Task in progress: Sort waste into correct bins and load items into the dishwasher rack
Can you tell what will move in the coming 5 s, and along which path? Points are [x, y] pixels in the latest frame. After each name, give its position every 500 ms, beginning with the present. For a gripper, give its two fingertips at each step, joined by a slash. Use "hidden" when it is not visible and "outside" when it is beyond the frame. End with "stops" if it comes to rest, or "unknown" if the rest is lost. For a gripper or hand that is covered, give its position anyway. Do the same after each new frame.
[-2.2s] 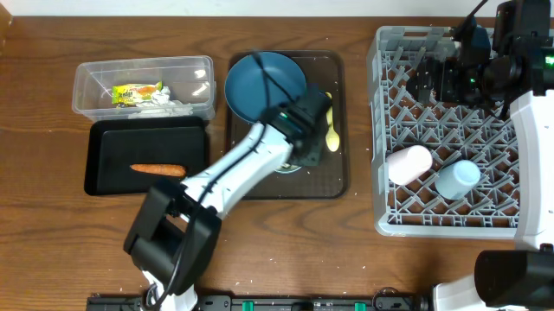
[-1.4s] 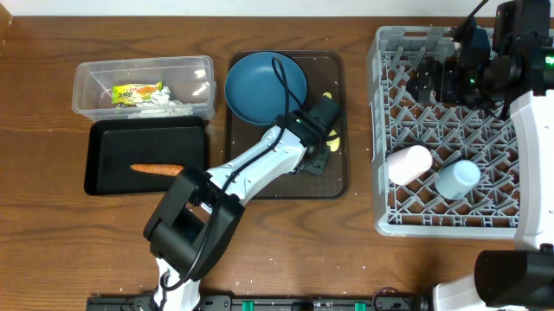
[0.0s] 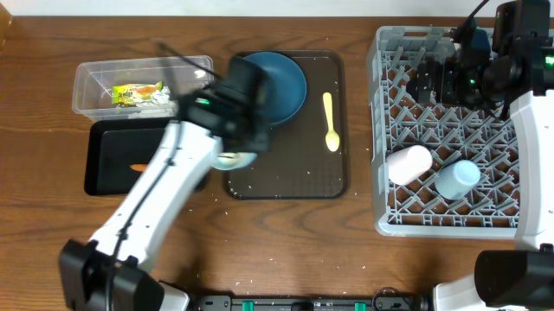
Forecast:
light blue bowl: [232, 147] [182, 143] [174, 135] [167, 127] [161, 122] [159, 122] [158, 122] [160, 124] [196, 134] [237, 146] [278, 157]
white rice: [228, 151] [177, 149] [171, 150] [164, 151] [159, 152] stops
robot's left gripper: [252, 138]/[253, 138] [190, 130]/[191, 130] [174, 128]/[175, 127] [156, 119]/[156, 119] [148, 110]/[148, 110] [144, 109]/[144, 108] [145, 110]/[145, 110] [147, 112]/[147, 112] [220, 118]/[220, 118] [301, 158]/[302, 159] [301, 167]/[308, 172]

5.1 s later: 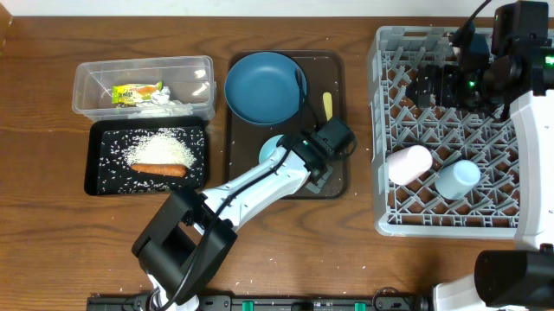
dark blue plate: [265, 87] [265, 87] [265, 87] [265, 87] [265, 81] [266, 76] [265, 76] [265, 75] [308, 63] [381, 43] [449, 32]
robot's left gripper: [300, 166]/[309, 172] [289, 115]/[317, 130] [284, 72]/[321, 89] [287, 97]/[317, 112] [280, 105]/[307, 116] [235, 107]/[264, 107] [218, 75]/[253, 73] [207, 75]/[241, 71] [203, 75]/[237, 71] [196, 74]/[239, 70] [195, 74]/[239, 70]
robot's right gripper: [407, 92]/[452, 97] [408, 92]/[452, 96] [407, 92]/[452, 96] [407, 93]/[452, 97] [406, 90]/[450, 94] [340, 73]/[380, 70] [303, 50]/[332, 54] [288, 85]/[302, 88] [301, 90]/[301, 90] [358, 43]/[358, 43] [538, 28]/[538, 28]

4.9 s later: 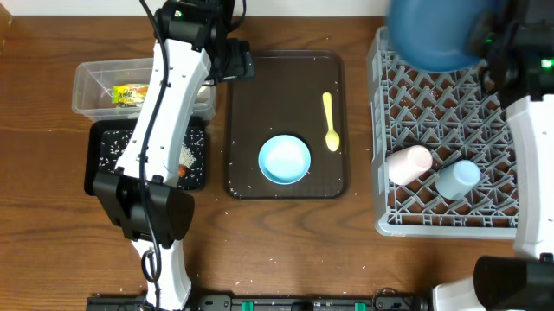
dark blue plate: [439, 28] [488, 50] [537, 72] [529, 76] [543, 73] [543, 77] [537, 83] hidden hidden hidden [537, 83]
robot's right gripper: [513, 28]/[513, 28] outside outside outside outside outside outside [486, 47]/[532, 16] [423, 21]/[472, 10] [305, 107]/[330, 103] [296, 153]/[317, 148]

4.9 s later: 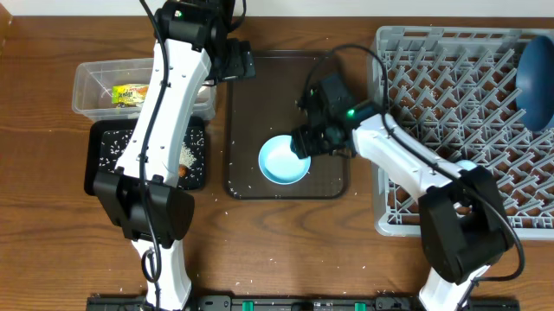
light blue bowl: [284, 159] [286, 162] [287, 166] [328, 143] [426, 82] [489, 50] [474, 67] [450, 70] hidden hidden [420, 101]
robot's right gripper: [293, 149]/[315, 144] [301, 153]/[315, 149] [309, 161]/[311, 161] [313, 144]/[313, 144] [445, 64]/[445, 64] [509, 52]/[509, 52] [483, 64]/[483, 64] [457, 68]/[457, 68] [418, 83]/[436, 73] [389, 68]/[422, 58] [304, 110]/[326, 105]

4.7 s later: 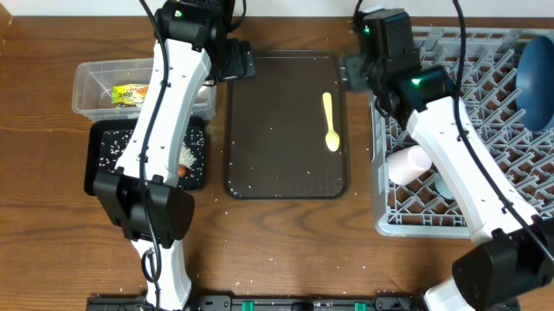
yellow spoon: [331, 123] [331, 123] [331, 123] [331, 123] [331, 123] [327, 115] [318, 99] [307, 93] [308, 92] [308, 92] [307, 97]
robot's right gripper: [340, 64]/[375, 53] [306, 128]/[327, 125] [319, 136]/[341, 133] [325, 140]/[339, 137] [327, 143]/[336, 141] [327, 143]/[336, 141] [330, 120]/[339, 118] [369, 106]/[371, 106] [308, 76]/[332, 62] [291, 89]/[311, 74] [291, 95]/[300, 88]

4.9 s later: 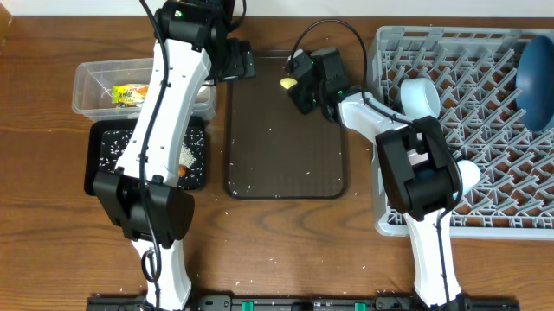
yellow spoon: [308, 92] [304, 118] [283, 155] [262, 188] [262, 188] [262, 188] [262, 188] [262, 188] [265, 182] [284, 153] [309, 127]
robot's right gripper: [290, 93]/[301, 84] [301, 118]/[303, 116] [304, 135]/[305, 134] [275, 154]/[288, 141] [256, 186]/[265, 162] [247, 189]/[255, 160] [244, 194]/[251, 166] [241, 191]/[244, 179] [244, 178]/[248, 169] [264, 143]/[271, 137] [290, 103]/[299, 99]

